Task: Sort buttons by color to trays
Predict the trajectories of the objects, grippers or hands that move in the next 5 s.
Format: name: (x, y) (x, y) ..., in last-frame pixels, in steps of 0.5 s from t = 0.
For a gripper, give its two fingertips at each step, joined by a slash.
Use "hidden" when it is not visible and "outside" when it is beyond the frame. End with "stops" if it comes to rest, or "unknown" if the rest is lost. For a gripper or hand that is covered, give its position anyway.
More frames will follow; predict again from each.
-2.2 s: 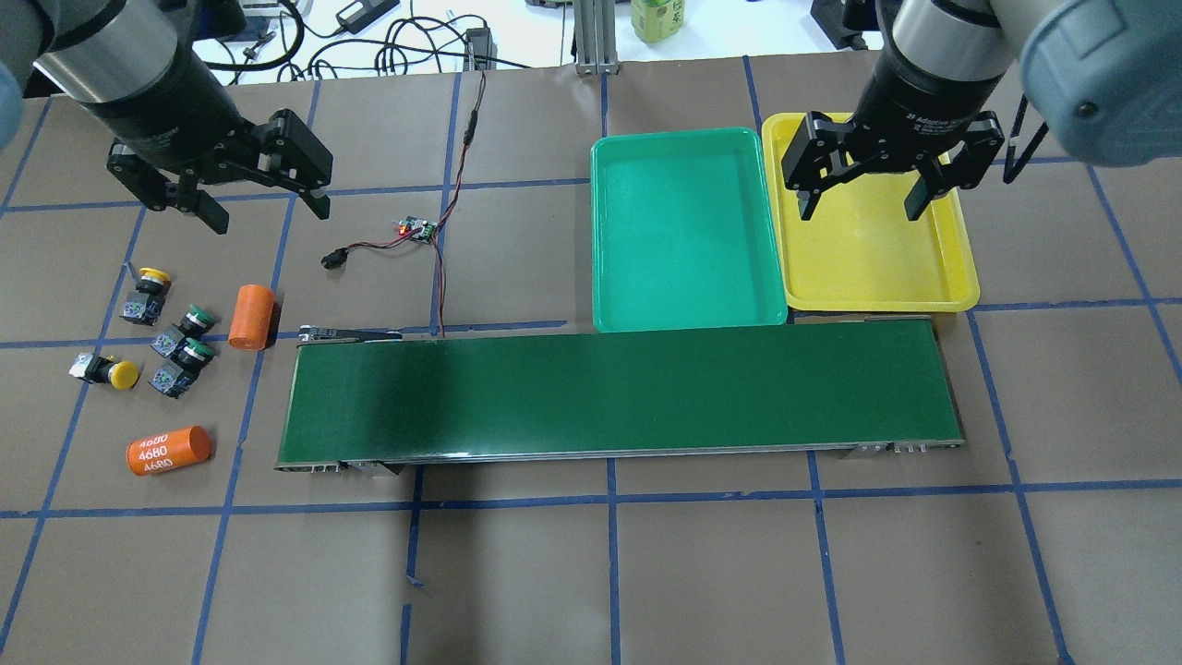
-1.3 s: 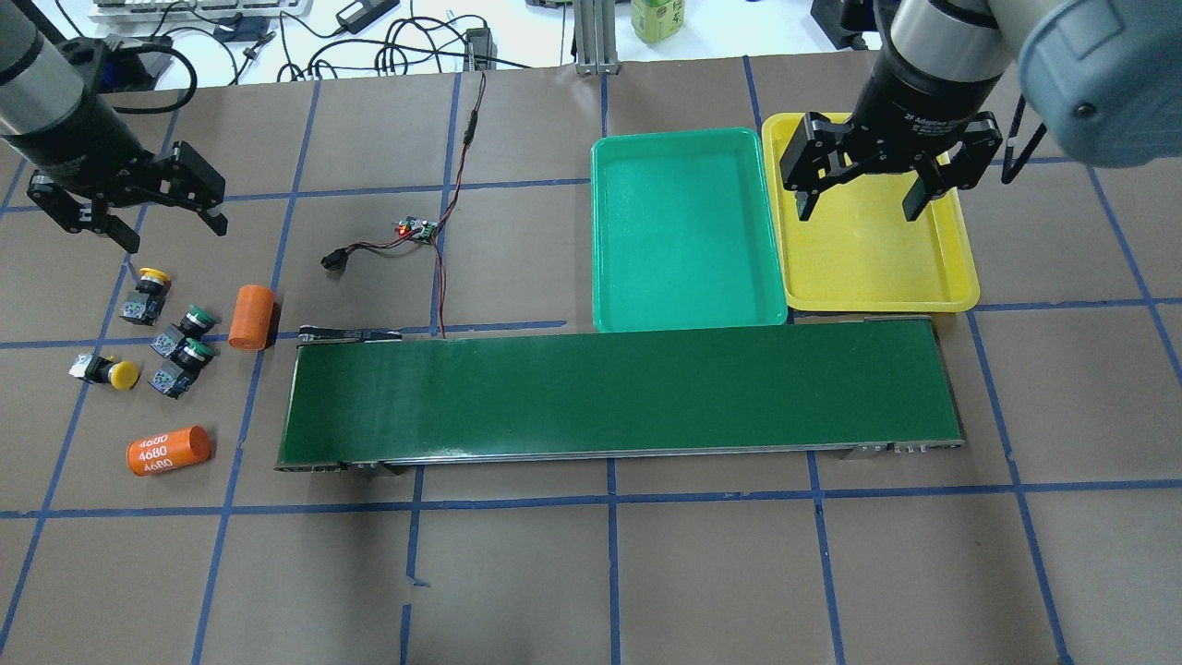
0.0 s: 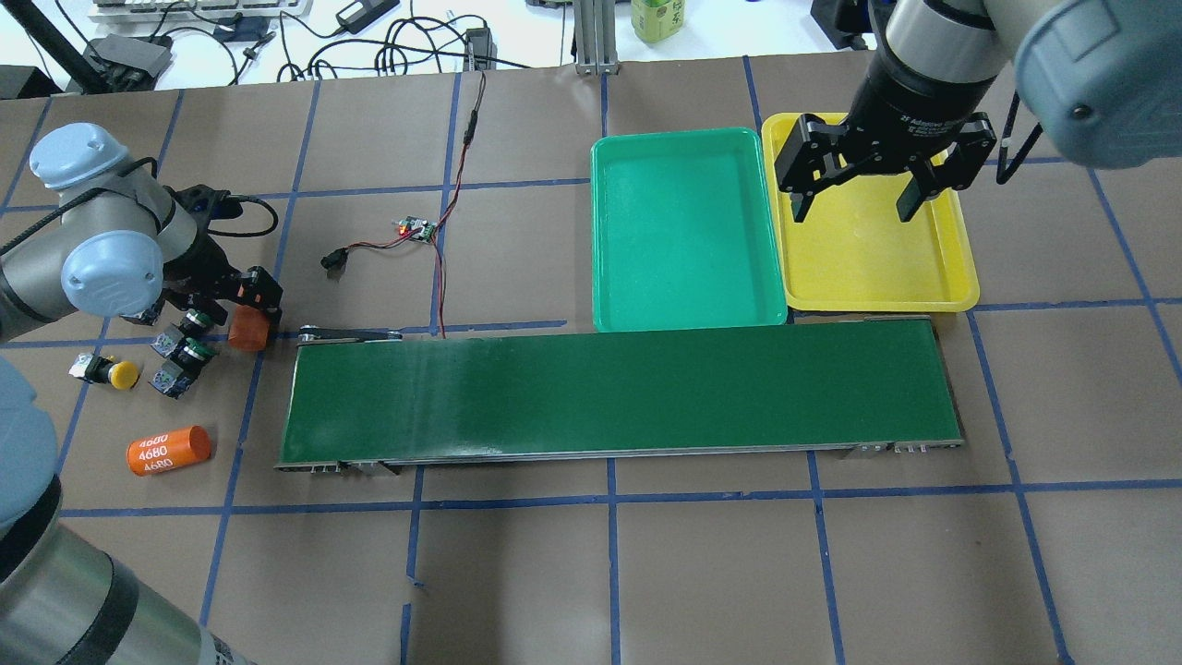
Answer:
plain orange cylinder: (251, 320) (235, 306) (263, 331) (300, 363) (337, 393) (353, 401) (369, 403) (385, 402) (400, 401) (415, 401) (430, 401)
robot's left gripper: (229, 317)/(279, 315) (229, 307)/(261, 307) (209, 294)/(241, 303) (301, 357)/(323, 382) (339, 379)/(348, 412) (347, 379)/(357, 423) (288, 330)/(311, 392) (162, 358)/(195, 408) (144, 410)/(175, 451) (164, 437)/(192, 478) (168, 433)/(187, 466)

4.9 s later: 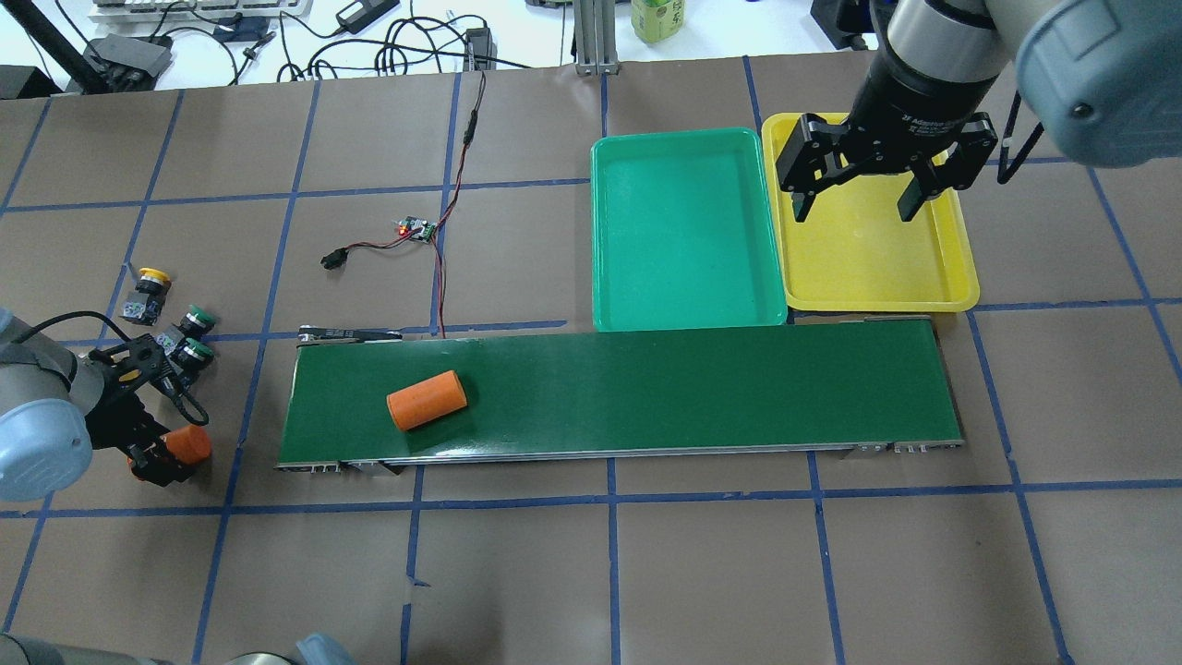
plain orange cylinder: (427, 401) (441, 399) (457, 398) (473, 397) (489, 394) (504, 393) (520, 393) (537, 392) (554, 391) (570, 391) (586, 390)
orange cylinder marked 4680: (168, 451) (186, 398) (257, 389) (327, 392) (360, 406) (378, 405) (395, 404) (412, 402) (428, 398) (443, 392) (459, 387)
robot's left gripper: (168, 434)/(191, 472) (186, 392)/(201, 419) (267, 348)/(276, 383) (329, 376)/(333, 413) (329, 357)/(337, 424) (232, 314)/(254, 380) (115, 325)/(152, 370) (134, 346)/(178, 371) (153, 368)/(200, 388) (164, 368)/(196, 382) (159, 363)/(183, 372)
robot's right gripper: (802, 213)/(898, 214) (802, 213)/(899, 213) (802, 213)/(899, 214) (803, 213)/(899, 214) (802, 213)/(899, 214) (802, 213)/(899, 214) (802, 213)/(899, 214) (803, 213)/(900, 214) (803, 184)/(900, 184) stops

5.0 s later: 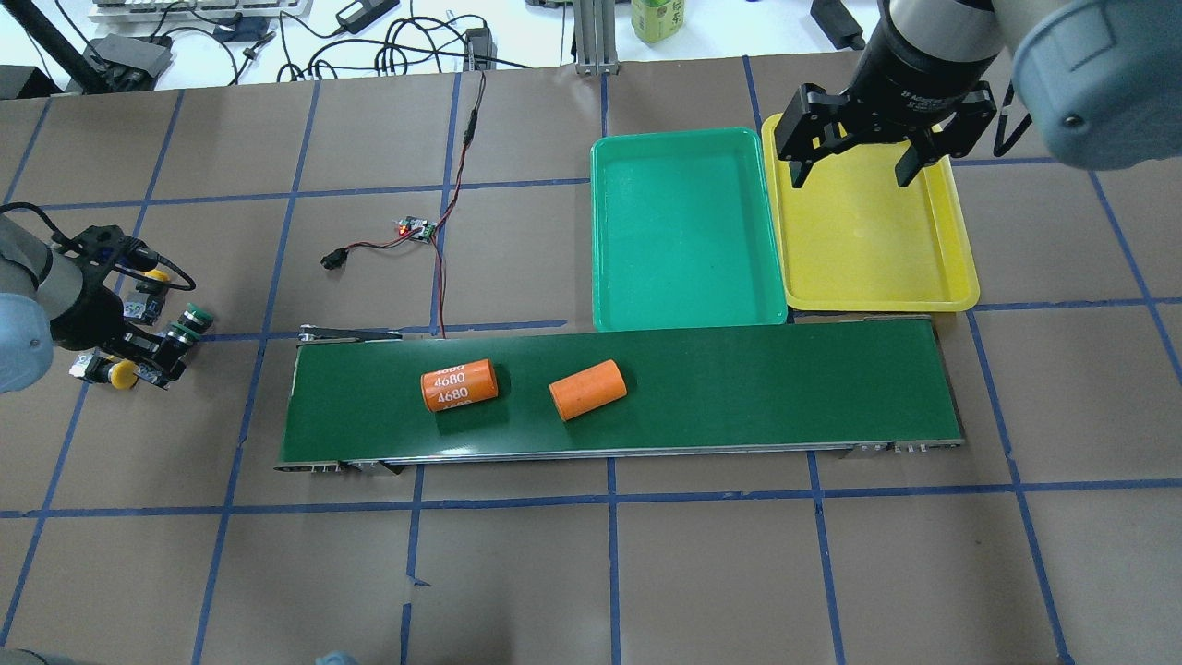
plain orange cylinder: (587, 390) (604, 388) (621, 388) (637, 388) (652, 388) (667, 388) (683, 387) (699, 386) (715, 386) (732, 385) (748, 384)
orange cylinder marked 4680: (460, 386) (476, 389) (492, 389) (508, 388) (523, 388) (539, 388) (556, 387) (572, 386) (587, 386) (603, 385) (619, 384)
green push button: (164, 358) (250, 346) (329, 368) (379, 393) (401, 396) (415, 397) (431, 396) (446, 395) (462, 394) (477, 393) (493, 392)
robot's left gripper: (160, 362)/(185, 370) (232, 345)/(262, 348) (341, 384)/(373, 381) (348, 399)/(394, 391) (244, 323)/(319, 314) (169, 280)/(236, 281) (143, 294)/(200, 304) (150, 299)/(202, 313) (162, 307)/(212, 321) (165, 312)/(214, 326) (177, 321)/(210, 331)

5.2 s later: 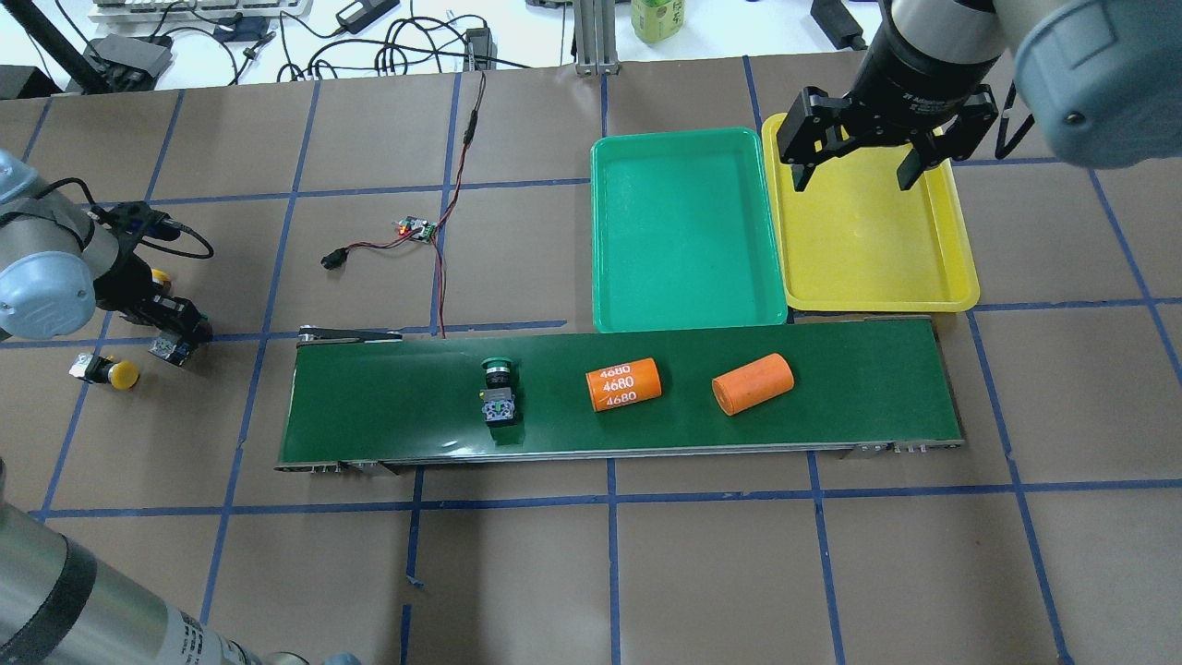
plain orange cylinder: (754, 384) (768, 383) (783, 382) (797, 382) (813, 381) (828, 380) (843, 379) (857, 379) (872, 379) (885, 379) (900, 377)
orange cylinder marked 4680: (624, 384) (639, 383) (652, 382) (667, 382) (682, 382) (697, 382) (712, 381) (726, 380) (740, 379) (754, 379) (767, 379)
green push button: (499, 392) (513, 392) (527, 390) (542, 390) (557, 390) (571, 389) (586, 388) (601, 388) (615, 388) (627, 386) (640, 386)
green push button: (179, 338) (202, 330) (282, 353) (357, 379) (385, 385) (402, 386) (417, 386) (432, 386) (447, 385) (459, 384) (472, 383)
robot's left gripper: (179, 327)/(201, 333) (180, 320)/(206, 323) (274, 349)/(303, 347) (349, 377)/(379, 372) (340, 369)/(398, 357) (223, 318)/(293, 302) (86, 311)/(153, 305) (54, 342)/(112, 343) (60, 351)/(114, 356) (71, 353)/(124, 358) (81, 361)/(133, 365)

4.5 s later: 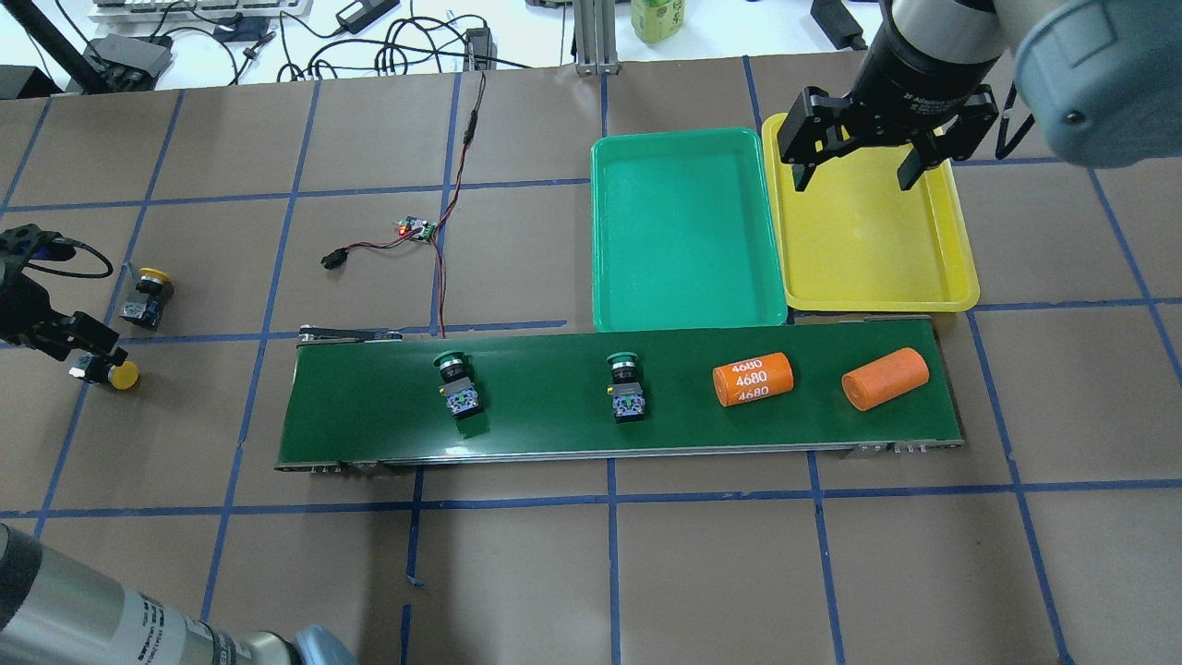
plain orange cylinder: (885, 379) (899, 377) (913, 377) (927, 377) (944, 375) (979, 380) (1004, 358) stops
orange cylinder marked 4680: (754, 379) (767, 379) (780, 378) (794, 377) (809, 377) (825, 375) (840, 375) (855, 375) (870, 375) (885, 374) (900, 372)
green push button: (626, 386) (639, 386) (652, 385) (666, 384) (682, 384) (697, 382) (711, 382) (725, 381) (741, 381) (756, 381) (770, 380)
green push button: (458, 384) (471, 383) (484, 382) (498, 382) (512, 381) (528, 381) (541, 381) (554, 379) (569, 379) (584, 379) (598, 378)
yellow push button: (105, 371) (105, 371) (105, 368) (123, 363) (211, 350) (319, 368) (360, 381) (381, 384) (397, 384) (412, 384) (426, 384)
robot's left gripper: (71, 353)/(124, 357) (81, 361)/(132, 365) (97, 374)/(142, 378) (93, 367)/(137, 367) (183, 348)/(235, 341) (298, 379)/(355, 370) (344, 394)/(401, 383) (328, 363)/(399, 348) (258, 306)/(328, 293) (119, 263)/(184, 261) (95, 279)/(151, 283)
robot's right gripper: (802, 182)/(898, 182) (802, 182)/(898, 182) (802, 182)/(898, 182) (801, 184)/(897, 184) (790, 236)/(881, 235) (788, 296)/(877, 286) (765, 327)/(854, 316) (754, 331)/(843, 324) (750, 333)/(838, 327) (751, 348)/(838, 343) (751, 351)/(838, 345)

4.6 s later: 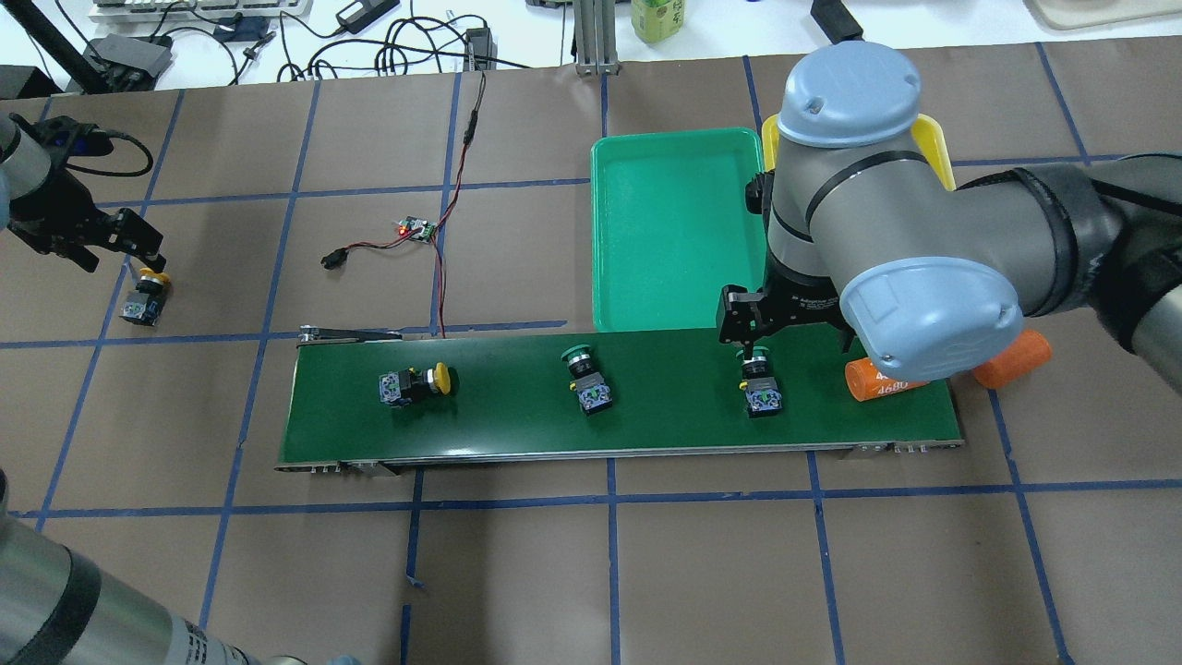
orange cylinder marked 4680: (888, 373) (903, 372) (918, 371) hidden hidden (1003, 386) (1023, 421) hidden (1023, 436) stops
green push button: (759, 381) (774, 380) (789, 379) (805, 379) (815, 365) (822, 344) (765, 249) (735, 249) stops
green push button: (587, 379) (601, 378) (615, 377) (630, 377) (644, 376) (659, 375) (674, 375) (689, 373) (702, 373) (715, 373) (728, 373)
yellow push button: (416, 384) (430, 383) (444, 383) (457, 382) (471, 382) (485, 381) (500, 380) (515, 379) (527, 379) (540, 379) (555, 379)
yellow push button: (146, 296) (146, 296) (146, 296) (150, 287) (215, 297) (314, 319) (377, 359) (397, 381) (412, 381) (425, 381) (439, 381)
robot's left gripper: (101, 264)/(163, 264) (101, 285)/(157, 290) (123, 306)/(169, 311) (142, 310)/(166, 313) (178, 324)/(207, 326) (305, 350)/(337, 347) (373, 389)/(405, 386) (345, 369)/(414, 364) (294, 268)/(377, 262) (249, 217)/(342, 211) (237, 212)/(332, 205)
robot's right gripper: (751, 350)/(838, 344) (751, 351)/(838, 346) (744, 361)/(825, 353) (769, 378)/(843, 370) (802, 393)/(847, 389) (804, 358)/(836, 355) (747, 255)/(776, 251) (719, 251)/(772, 243) (727, 253)/(796, 243) (750, 311)/(826, 297) (749, 379)/(824, 366)

